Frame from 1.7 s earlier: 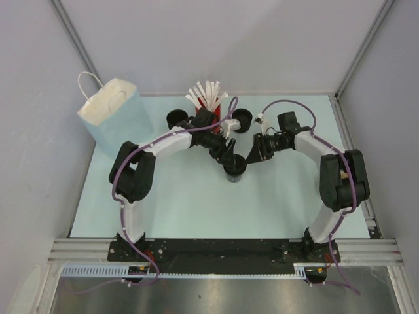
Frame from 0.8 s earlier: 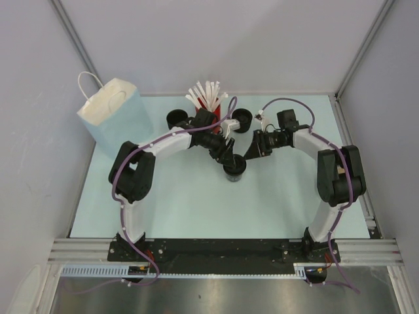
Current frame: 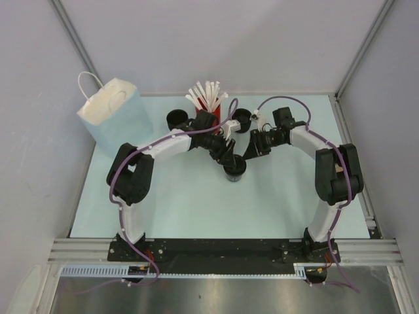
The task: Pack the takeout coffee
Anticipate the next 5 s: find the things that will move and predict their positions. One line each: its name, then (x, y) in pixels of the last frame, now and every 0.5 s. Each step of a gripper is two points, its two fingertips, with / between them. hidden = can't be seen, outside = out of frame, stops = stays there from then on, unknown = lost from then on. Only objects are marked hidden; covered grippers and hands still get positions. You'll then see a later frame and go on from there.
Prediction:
robot's right gripper: (242, 159)/(245, 159) (242, 159)/(246, 158) (240, 157)/(243, 156) (232, 154)/(235, 153) (238, 154)/(241, 153) (240, 155)/(243, 154) (239, 155)/(242, 153) (238, 156)/(242, 154) (237, 157)/(241, 154) (239, 156)/(243, 153) (245, 159)/(250, 157)

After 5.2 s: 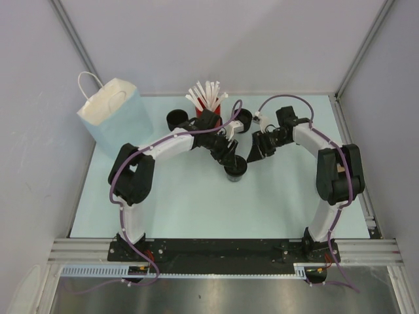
robot's left gripper: (230, 160)/(235, 167) (230, 160)/(235, 167) (229, 160)/(235, 167) (229, 160)/(235, 167) (229, 160)/(235, 166) (229, 160)/(235, 166) (229, 160)/(235, 166) (227, 156)/(235, 165) (224, 158)/(232, 167) (226, 161)/(232, 168) (218, 156)/(224, 160)
robot's right gripper: (247, 161)/(252, 159) (246, 165)/(250, 163) (246, 167)/(251, 165) (246, 166)/(252, 163) (240, 164)/(246, 163) (237, 163)/(243, 162) (237, 162)/(240, 161) (236, 161)/(240, 161) (234, 162)/(237, 161) stops

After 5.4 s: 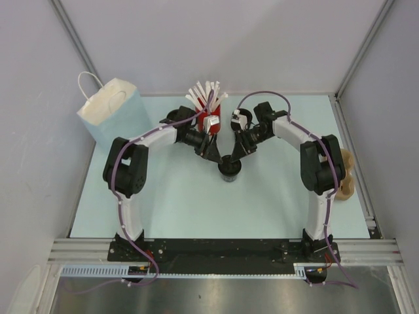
black lidded coffee cup: (230, 168) (229, 169) (229, 170) (229, 171) (229, 171) (229, 171) (229, 171) (230, 171) (229, 171) (226, 176) (226, 176)
robot's right gripper: (231, 161)/(234, 160) (231, 163)/(233, 161) (230, 163)/(232, 162) (230, 163)/(232, 162) (230, 163)/(232, 162) (230, 164)/(232, 162) (230, 164)/(232, 162) (231, 164)/(233, 162) (230, 165)/(232, 163) (226, 169)/(228, 166) (226, 169)/(228, 166)

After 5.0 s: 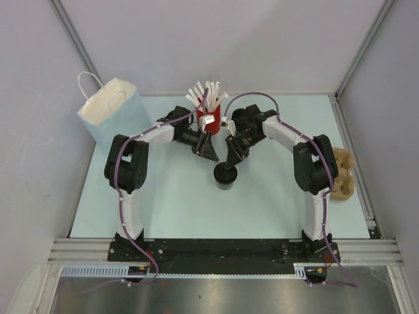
robot's left gripper: (215, 158)/(219, 160) (216, 161)/(219, 163) (218, 162)/(221, 164) (217, 164)/(220, 165) (217, 164)/(220, 166) (216, 164)/(220, 167) (214, 162)/(219, 167) (211, 159)/(218, 166) (213, 155)/(219, 165) (211, 152)/(217, 162) (207, 148)/(213, 160)
robot's right gripper: (226, 169)/(228, 166) (226, 169)/(228, 167) (226, 169)/(228, 167) (226, 169)/(228, 167) (226, 169)/(228, 167) (226, 170)/(228, 167) (226, 170)/(229, 167) (227, 170)/(229, 167) (227, 165)/(231, 159) (227, 164)/(232, 158) (228, 163)/(232, 154)

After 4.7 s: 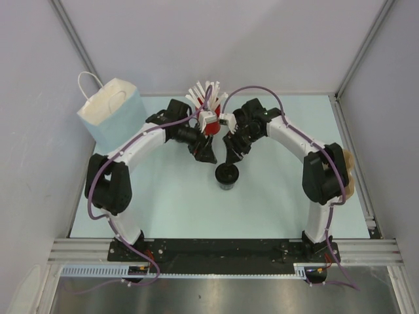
black lidded coffee cup: (227, 177) (227, 177) (227, 177) (227, 177) (227, 177) (227, 178) (229, 174) (239, 164) (259, 152) (277, 146) (286, 143)
robot's left gripper: (211, 151)/(217, 162) (200, 141)/(207, 155) (170, 141)/(182, 159) (169, 148)/(182, 165) stops
robot's right gripper: (226, 164)/(231, 157) (232, 162)/(236, 148) (233, 179)/(233, 159) (229, 182)/(228, 173) (230, 182)/(229, 175) (231, 182)/(230, 177) (230, 180)/(230, 179) (243, 166)/(243, 164) (260, 153)/(261, 152) (277, 145)/(278, 145) (289, 137)/(290, 136)

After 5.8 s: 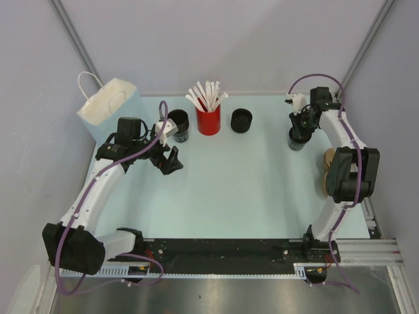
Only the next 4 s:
robot's left gripper: (171, 150)/(183, 166) (171, 150)/(183, 166) (171, 150)/(183, 166) (171, 150)/(183, 166) (171, 150)/(183, 166) (170, 150)/(183, 165) (159, 138)/(174, 156) (123, 110)/(146, 126) (86, 95)/(114, 106)
robot's right gripper: (296, 136)/(297, 136) (296, 137)/(297, 136) (295, 137)/(297, 136) (294, 137)/(299, 135) (293, 135)/(302, 130) (291, 130)/(305, 123) (280, 130)/(297, 115) (268, 156)/(281, 139) (267, 158)/(279, 142)

